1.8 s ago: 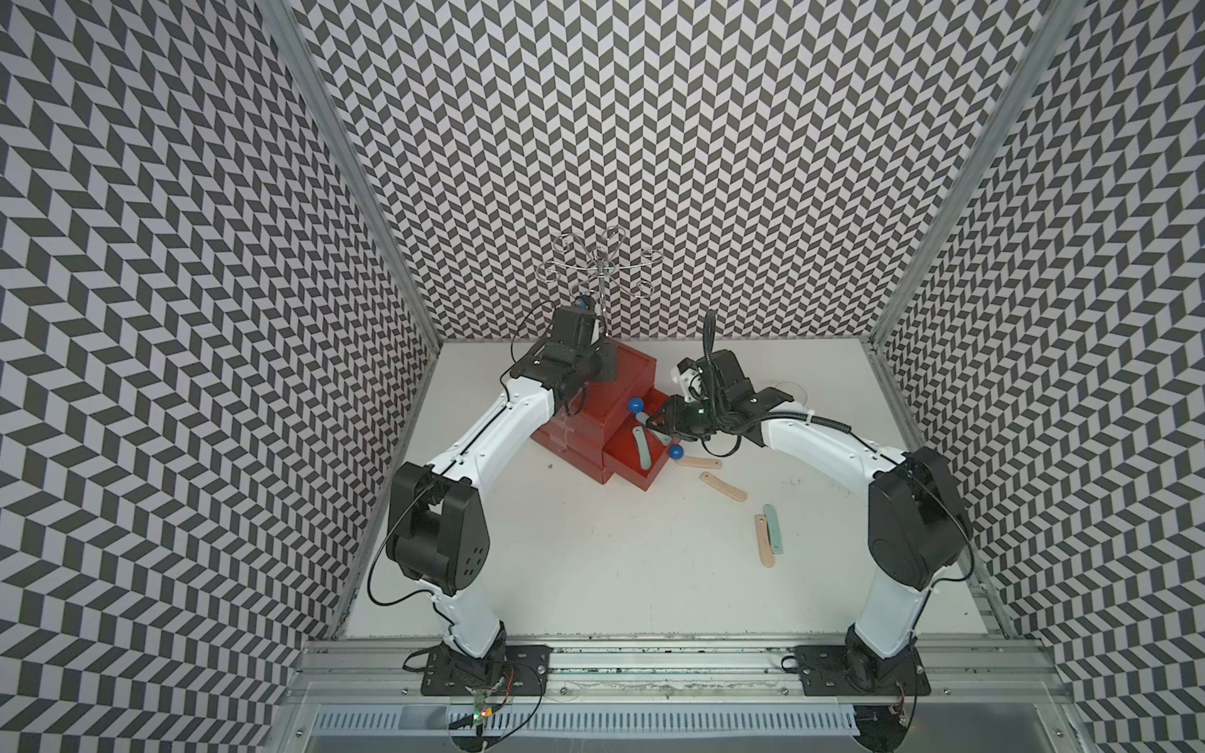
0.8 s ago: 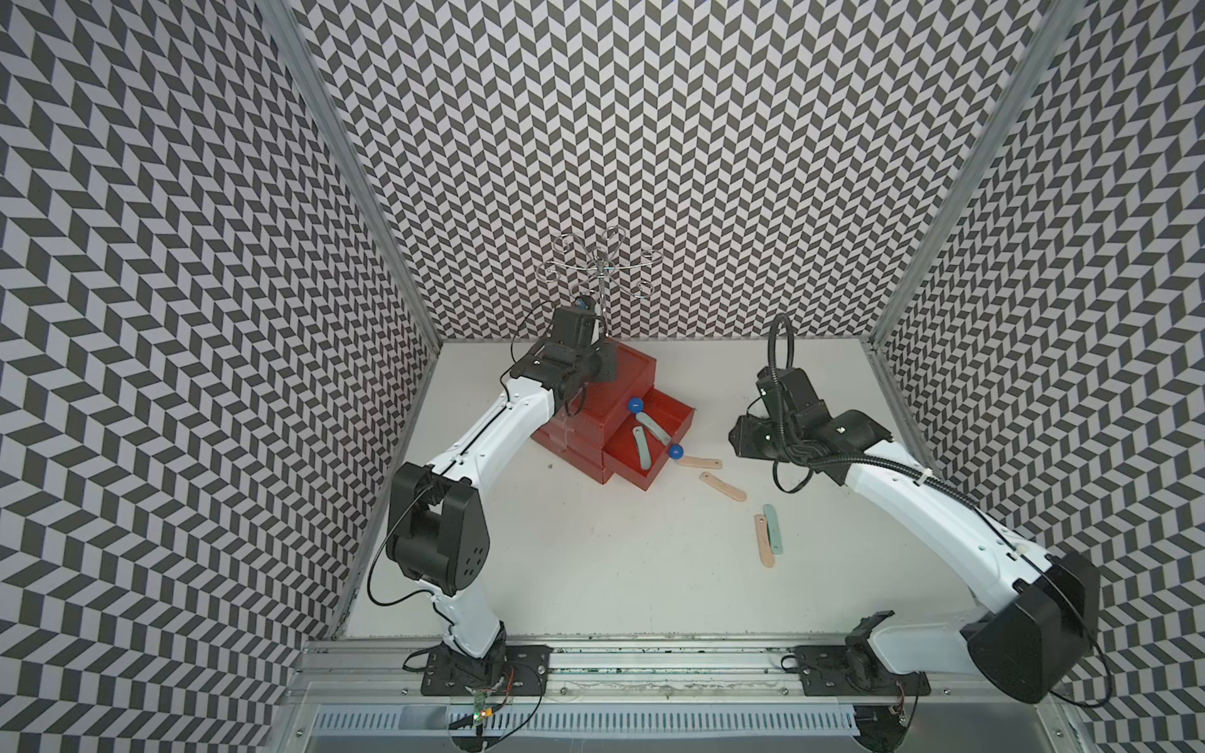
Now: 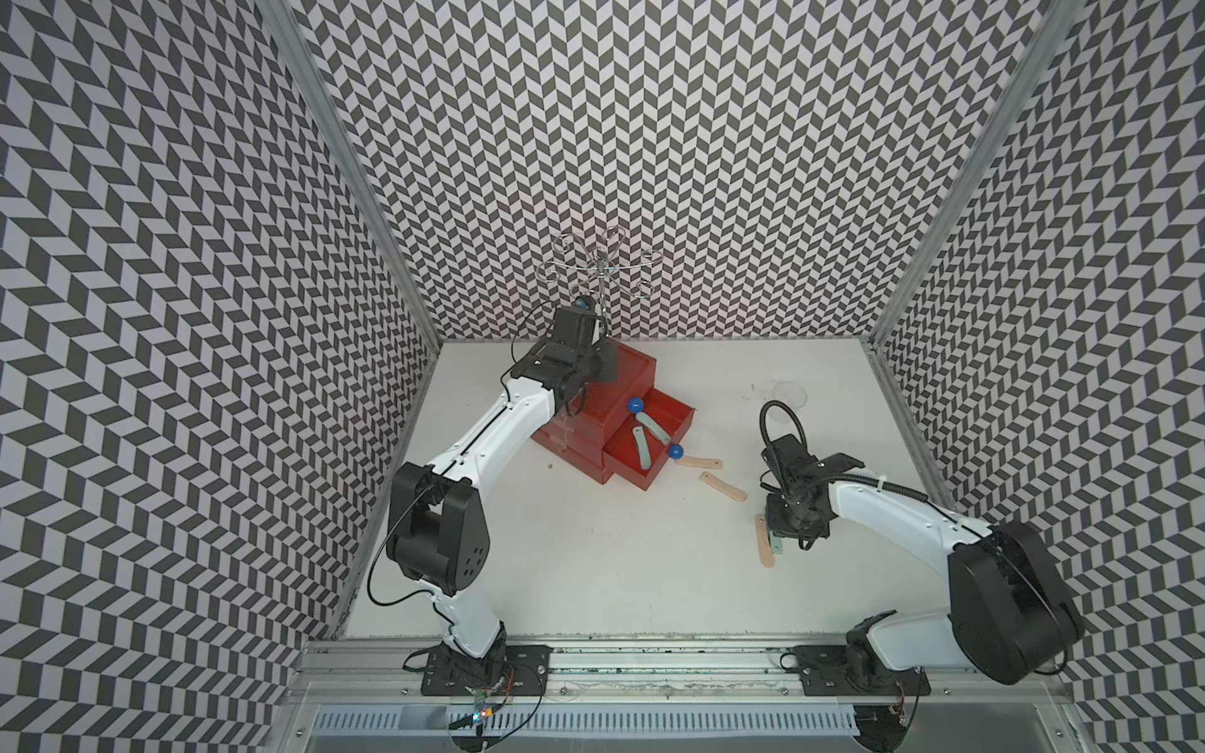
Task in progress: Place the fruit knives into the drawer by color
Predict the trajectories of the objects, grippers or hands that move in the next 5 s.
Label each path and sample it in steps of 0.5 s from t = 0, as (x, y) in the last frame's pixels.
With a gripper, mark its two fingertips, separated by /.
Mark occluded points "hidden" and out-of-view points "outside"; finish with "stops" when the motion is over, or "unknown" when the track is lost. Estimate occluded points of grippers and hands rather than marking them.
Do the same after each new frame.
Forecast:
light green fruit knife: (774, 529) (774, 529) (774, 529) (774, 529) (774, 527) (769, 512) (766, 506) (761, 500) (720, 452) (678, 432) (655, 423)
right gripper: (768, 533)/(780, 529) (764, 533)/(780, 529) (763, 533)/(780, 529) (765, 532)/(777, 529) (766, 530)/(776, 527) (763, 515)/(773, 514) (761, 510)/(770, 508) (755, 504)/(764, 501) (713, 457)/(716, 451) (672, 437)/(673, 430) (648, 428)/(648, 421)

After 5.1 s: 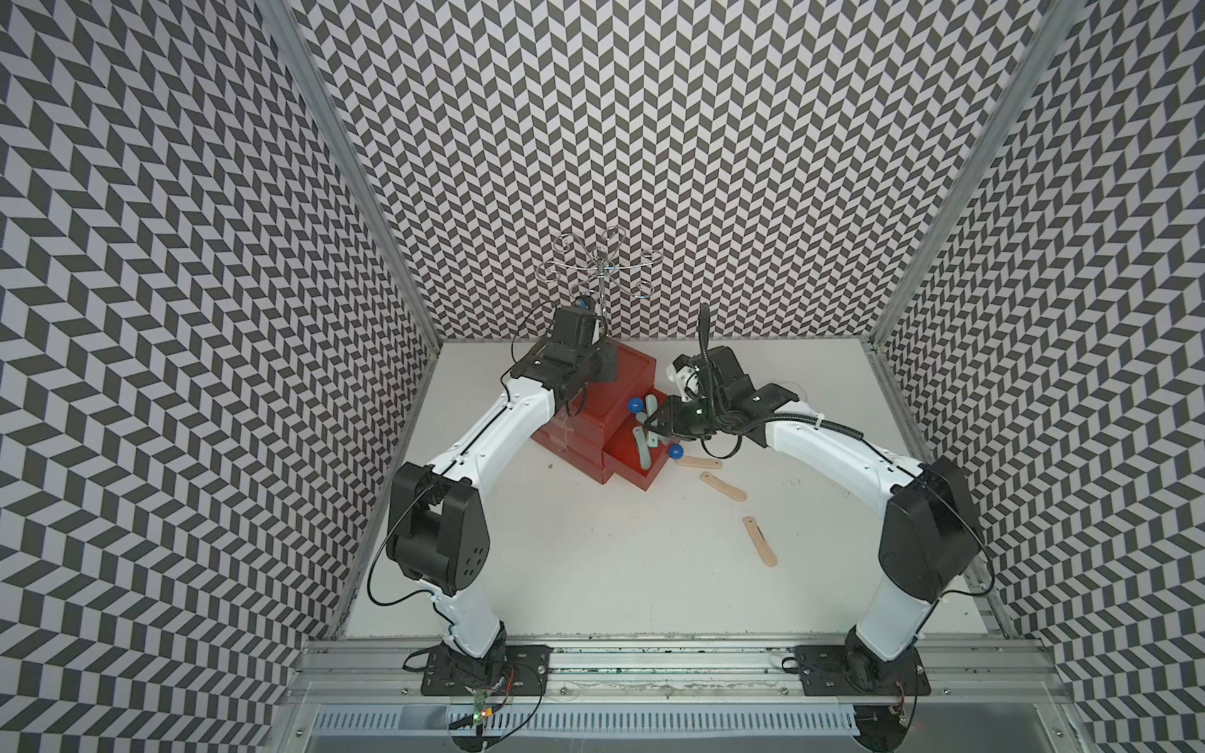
light green fruit knife: (653, 422) (650, 429) (647, 444) (646, 448) (646, 448) (646, 448) (639, 445) (627, 437) hidden hidden hidden
light green fruit knife: (642, 448) (642, 448) (634, 447) (631, 446) (631, 446) (631, 446) (626, 445) (615, 440) hidden hidden hidden
red drawer with blue knob: (648, 437) (648, 437) (648, 437) (648, 437) (648, 437) (648, 437) (641, 434) (627, 427) (614, 420) stops
right gripper: (646, 427)/(646, 420) (644, 433)/(644, 426) (647, 433)/(645, 425) (673, 417)/(671, 410) (695, 451)/(693, 446) (686, 454)/(684, 448) (674, 447)/(672, 441) (659, 437)/(657, 431) (645, 427)/(644, 422) stops

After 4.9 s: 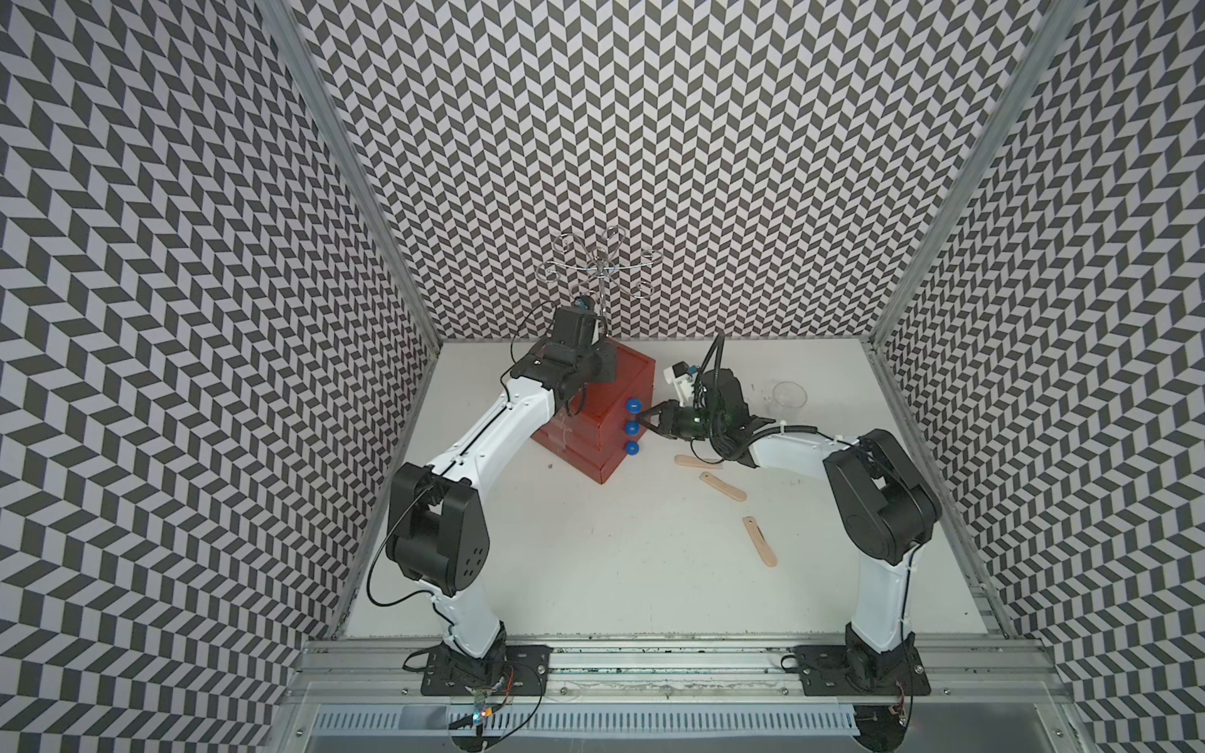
right gripper: (638, 422)/(638, 416) (646, 442)/(646, 435) (640, 454)/(640, 446) (651, 449)/(651, 441) (661, 459)/(663, 452) (681, 464)/(683, 457) (712, 469)/(714, 462) (703, 463)/(703, 455) (653, 455)/(653, 447) (638, 455)/(638, 446) (632, 454)/(633, 444)

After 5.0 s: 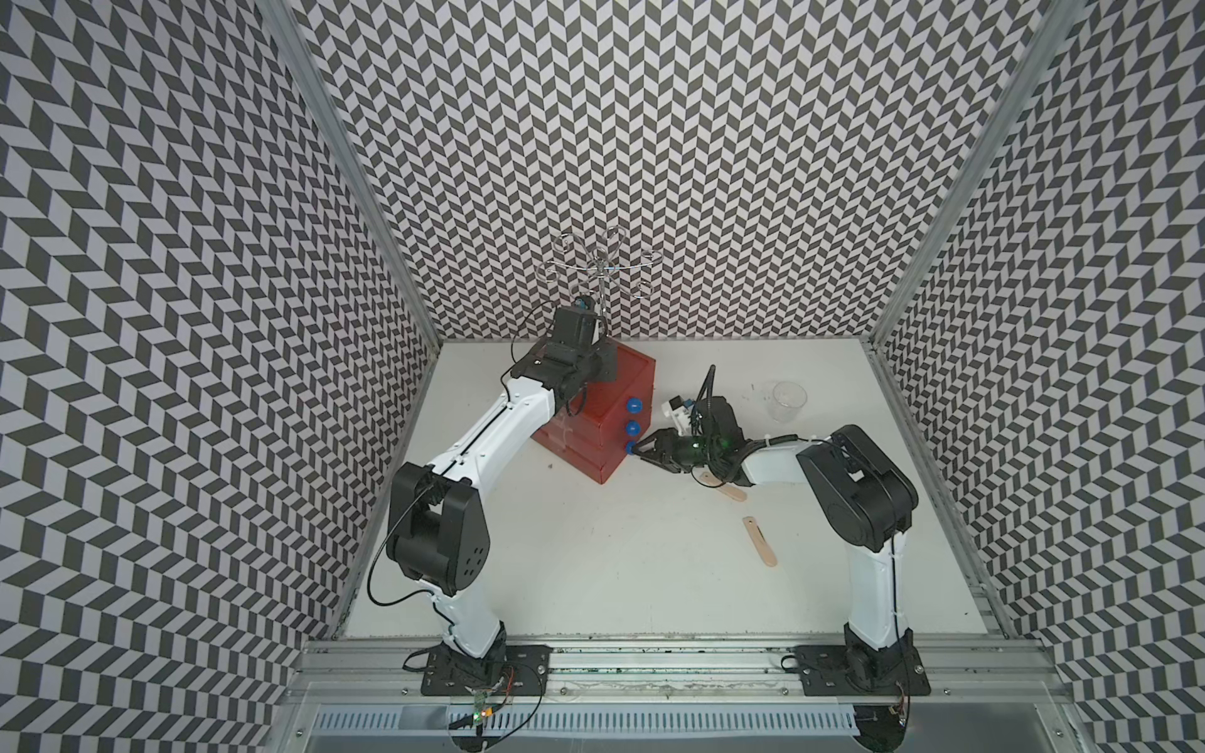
red drawer with blue knob: (606, 435) (606, 435) (606, 435) (617, 441) (628, 447) (638, 452) stops
right gripper: (633, 454)/(633, 444) (630, 454)/(631, 444) (627, 452)/(629, 444) (636, 456)/(638, 449) (652, 460)/(654, 452) (670, 462)/(670, 455) (700, 457)/(700, 448) (719, 461)/(731, 456) (732, 462)/(750, 460) stops

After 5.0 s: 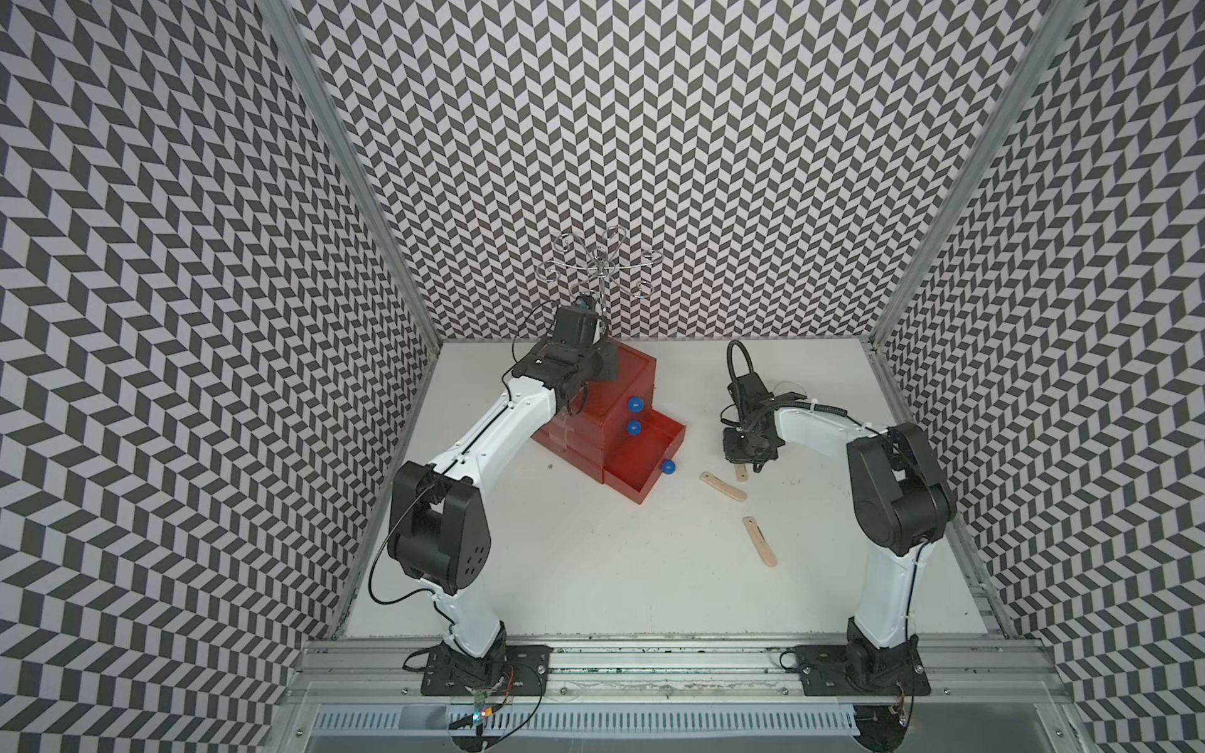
peach fruit knife: (740, 461) (722, 445) (683, 434) (658, 438) (648, 447) (645, 454) (641, 465) stops
right gripper: (734, 463)/(746, 461) (715, 444)/(724, 442) (677, 430)/(682, 425) (652, 433)/(657, 427) (642, 445)/(646, 438) (639, 452)/(643, 444) (637, 455)/(641, 445) (638, 450)/(640, 440) (661, 427)/(663, 416) (684, 462)/(691, 452) (706, 488)/(716, 479)

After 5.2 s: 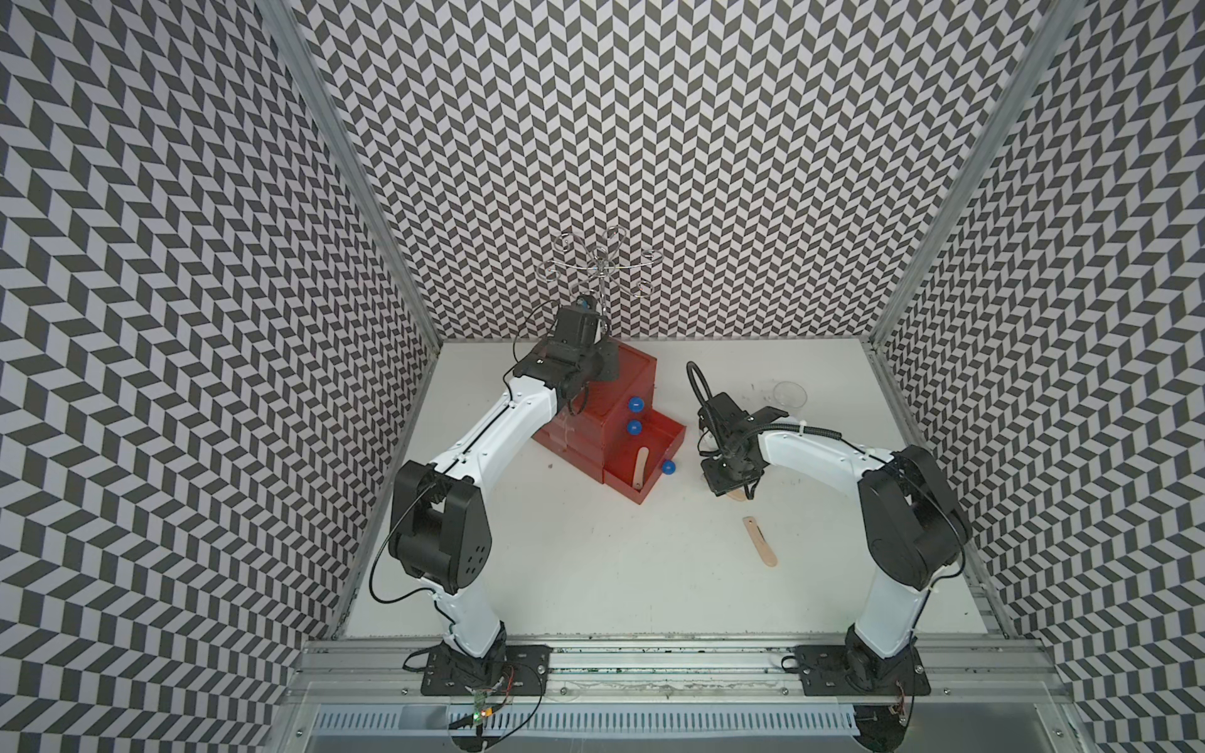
peach fruit knife: (723, 486) (725, 486) (727, 486) (728, 485) (722, 475) (697, 451) (667, 439) (658, 439) stops
right gripper: (716, 495)/(727, 486) (717, 497)/(730, 488) (721, 491)/(733, 486) (722, 488)/(734, 485) (715, 479)/(724, 474) (692, 456)/(693, 448) (662, 442)/(663, 435) (653, 443)/(655, 436) stops

